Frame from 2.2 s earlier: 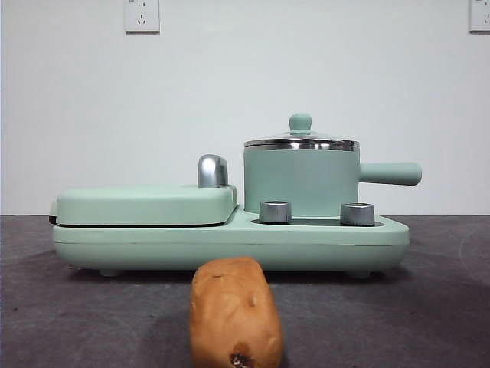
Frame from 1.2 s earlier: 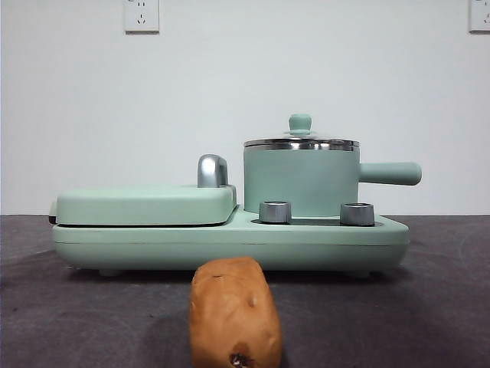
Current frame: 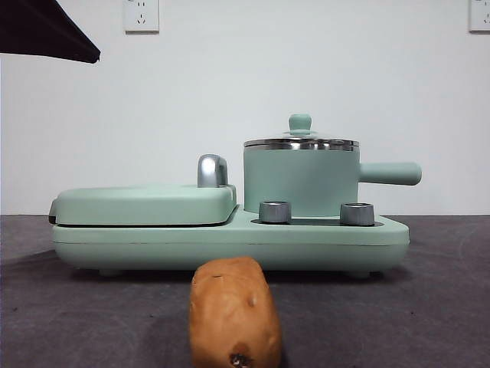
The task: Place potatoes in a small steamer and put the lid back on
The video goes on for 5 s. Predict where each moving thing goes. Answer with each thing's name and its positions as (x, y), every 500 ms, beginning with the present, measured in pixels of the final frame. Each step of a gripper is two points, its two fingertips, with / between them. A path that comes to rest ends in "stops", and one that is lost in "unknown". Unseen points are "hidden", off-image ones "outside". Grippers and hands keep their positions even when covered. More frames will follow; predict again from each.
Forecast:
glass lid with green knob: (301, 136) (301, 136) (301, 136) (301, 136) (301, 136) (301, 136) (301, 136) (284, 117) (258, 87) (186, 99) (151, 103)
left gripper: (96, 61)/(100, 54) (82, 90)/(117, 21) (116, 84)/(153, 17) (195, 90)/(239, 44) (259, 106)/(308, 85) (282, 115)/(328, 106) (288, 128)/(318, 123) (275, 107)/(297, 106) (250, 72)/(270, 73) (179, 86)/(200, 88) (145, 90)/(166, 93)

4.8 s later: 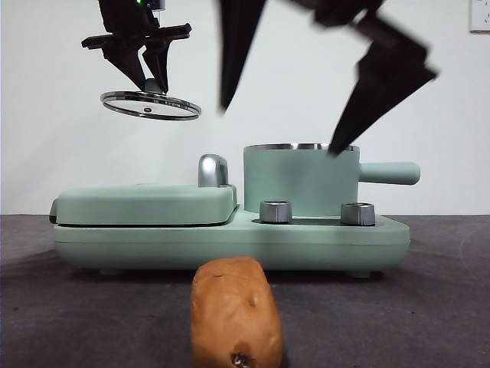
orange-brown potato: (235, 316) (235, 316) (249, 301) (273, 74) (298, 123) (304, 152) (304, 158) hidden hidden hidden hidden
glass lid with green knob: (151, 103) (152, 103) (152, 103) (152, 103) (154, 103) (153, 103) (153, 104) (157, 104) (178, 102) (225, 100) (306, 103)
left gripper: (145, 90)/(165, 93) (145, 90)/(166, 93) (145, 90)/(166, 93) (146, 91)/(166, 93) (148, 91)/(169, 93) (146, 91)/(168, 94) (146, 91)/(168, 94) (150, 91)/(173, 93) (170, 88)/(193, 90) (215, 84)/(239, 86) (293, 85)/(319, 85)
right gripper: (224, 110)/(332, 155) (155, 291)/(291, 293) (199, 321)/(284, 305) (249, 80)/(295, 83) (279, 128)/(314, 131) (285, 155)/(317, 156) (282, 155)/(317, 158) (271, 142)/(322, 149) outside outside outside

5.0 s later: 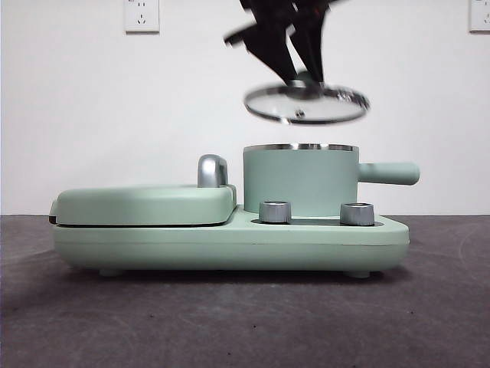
glass lid with green knob: (306, 102) (290, 123) (299, 125) (300, 134) (301, 135) (302, 135) (301, 135) (300, 133) (304, 131) (301, 133) (300, 134)
left gripper: (293, 84)/(320, 84) (277, 110)/(302, 109) (286, 111)/(311, 110) (289, 124)/(313, 124) (290, 127)/(314, 127) (292, 127)/(315, 127) (290, 126)/(315, 126) (290, 122)/(314, 122) (292, 120)/(317, 119) (291, 125)/(315, 124) (289, 127)/(314, 126)

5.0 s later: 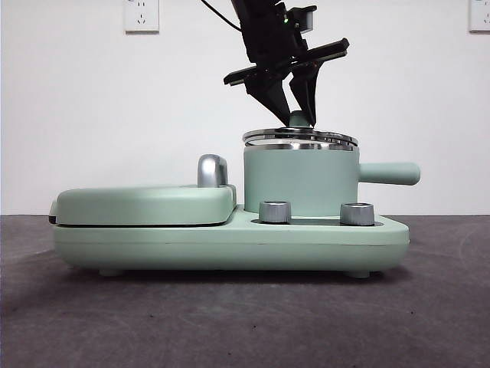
left gripper: (289, 127)/(313, 127) (286, 125)/(322, 122) (226, 11)/(269, 0) outside outside outside outside outside outside outside outside

